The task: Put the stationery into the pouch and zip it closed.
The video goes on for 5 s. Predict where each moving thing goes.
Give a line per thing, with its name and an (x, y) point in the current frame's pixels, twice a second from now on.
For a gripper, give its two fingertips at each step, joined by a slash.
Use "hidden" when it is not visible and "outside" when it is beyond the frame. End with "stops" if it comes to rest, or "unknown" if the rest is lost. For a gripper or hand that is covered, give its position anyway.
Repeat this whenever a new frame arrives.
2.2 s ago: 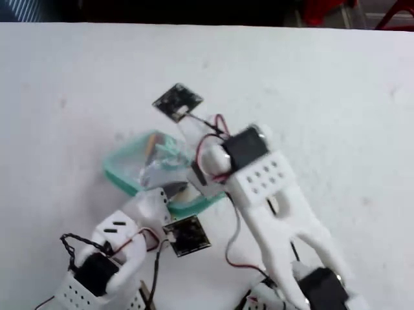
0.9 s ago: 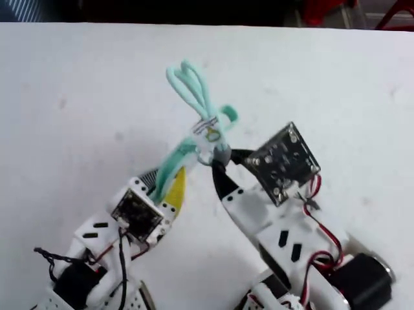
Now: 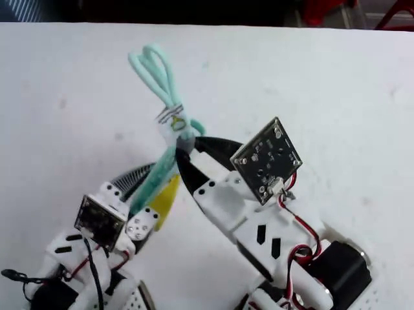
clear zipper pouch with mint trim: (157, 176) (155, 176) (157, 173) (164, 179) (162, 176) (130, 162) (130, 174) (138, 182) (138, 183) (137, 184) (138, 186)
left gripper: (162, 163)/(179, 174) (157, 162)/(165, 165) (158, 162)/(165, 164) (165, 171)/(172, 176) (157, 168)/(164, 175) (135, 143)/(146, 151) (170, 167)/(176, 174) (193, 187)/(196, 192) (193, 187)/(195, 192) (192, 186)/(194, 191) (188, 172)/(193, 180)
right gripper: (178, 143)/(190, 137) (177, 128)/(187, 122) (195, 110)/(204, 107) (200, 113)/(221, 105) (181, 139)/(223, 120) (201, 133)/(242, 120) (201, 137)/(239, 126) (187, 145)/(218, 135) (184, 151)/(204, 145) (188, 155)/(196, 152) (185, 130)/(192, 126)

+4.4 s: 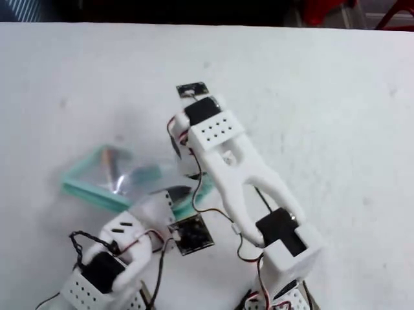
clear zipper pouch with mint trim: (137, 183) (138, 186) (143, 187) (153, 186) (157, 185) (157, 184) (158, 182) (164, 177) (171, 170) (167, 171) (163, 177)
left gripper: (192, 187)/(195, 192) (188, 174)/(193, 182) (184, 165)/(192, 174) (180, 159)/(191, 169) (173, 161)/(195, 173) (169, 164)/(197, 178) (169, 165)/(190, 174) (170, 165)/(184, 170) (170, 165)/(180, 168) (165, 172)/(174, 180) (162, 175)/(170, 184)
right gripper: (189, 159)/(197, 156) (185, 133)/(193, 129) (180, 118)/(189, 113) (174, 114)/(186, 108) (171, 111)/(184, 104) (170, 108)/(183, 101) (169, 106)/(182, 99) (181, 98)/(195, 92) (199, 89)/(213, 83) (204, 89)/(219, 83) (204, 103)/(217, 97)

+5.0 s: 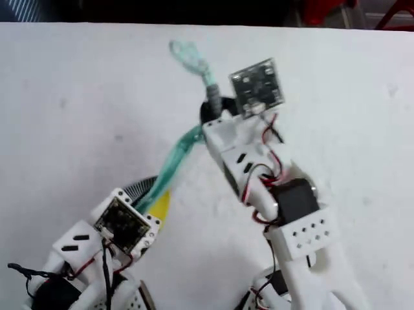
clear zipper pouch with mint trim: (163, 177) (165, 174) (167, 171) (168, 172) (172, 178) (181, 174) (172, 190) (167, 187) (167, 181) (170, 172) (174, 169)
left gripper: (162, 176)/(169, 185) (164, 164)/(176, 172) (166, 152)/(183, 158) (169, 147)/(193, 155) (171, 154)/(196, 167) (168, 151)/(191, 165) (167, 155)/(185, 172) (165, 162)/(175, 169) (161, 165)/(170, 170) (157, 173)/(166, 177) (158, 176)/(167, 180)
right gripper: (204, 103)/(217, 98) (203, 95)/(216, 89) (201, 87)/(215, 81) (193, 84)/(207, 78) (177, 91)/(191, 84) (170, 89)/(186, 81) (158, 121)/(173, 112) (167, 119)/(181, 111) (175, 108)/(189, 100) (192, 91)/(206, 84) (214, 68)/(228, 63)

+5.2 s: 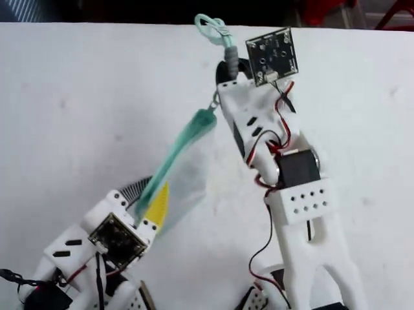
clear zipper pouch with mint trim: (175, 168) (175, 167) (176, 167) (177, 168) (177, 168) (174, 169) (178, 150) (153, 135) (160, 138) (201, 154) (209, 157)
left gripper: (159, 176)/(168, 181) (160, 175)/(169, 180) (160, 175)/(169, 180) (160, 175)/(169, 180) (160, 174)/(169, 180) (160, 173)/(169, 178) (145, 167)/(181, 187) (97, 156)/(141, 159) (64, 147)/(107, 135) (71, 142)/(109, 130) (83, 136)/(121, 127)
right gripper: (221, 63)/(235, 59) (221, 55)/(235, 51) (209, 80)/(239, 78) (197, 106)/(243, 105) (180, 123)/(234, 124) (168, 129)/(195, 126) (172, 113)/(185, 109) (148, 98)/(161, 94) (176, 101)/(188, 98) (254, 124)/(262, 122) (266, 134)/(273, 134)

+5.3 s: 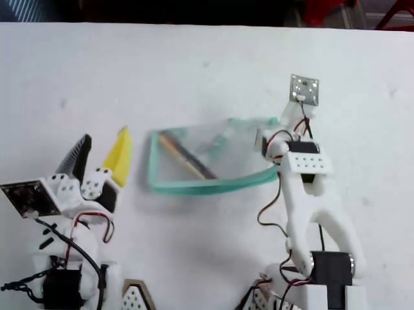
clear zipper pouch with mint trim: (215, 156) (224, 156) (213, 159) (202, 162) stops
left gripper: (88, 134)/(125, 126) (89, 134)/(127, 126) (89, 134)/(127, 126) (89, 134)/(127, 126) (89, 134)/(125, 127) (104, 131)/(107, 133) (69, 182)/(72, 184) (35, 232)/(37, 235) (44, 223)/(47, 224) (75, 173)/(78, 175) (102, 150)/(105, 151)
right gripper: (270, 134)/(278, 135) (281, 134)/(288, 136) (268, 139)/(293, 137) (256, 143)/(298, 139) (256, 143)/(289, 141) (267, 145)/(285, 143) (291, 183)/(304, 180) (315, 221)/(323, 218) (308, 217)/(315, 214) (294, 197)/(301, 194) (292, 143)/(298, 142)

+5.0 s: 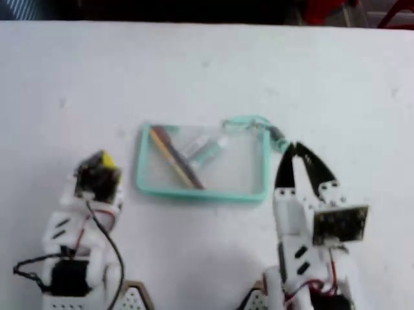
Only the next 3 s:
left gripper: (102, 150)/(105, 151) (109, 147)/(112, 149) (114, 164)/(117, 165) (114, 183)/(117, 184) (114, 196)/(117, 196) stops
right gripper: (292, 143)/(298, 142) (275, 133)/(281, 132) (271, 146)/(276, 145) (266, 188)/(272, 187) (263, 213)/(269, 212) stops

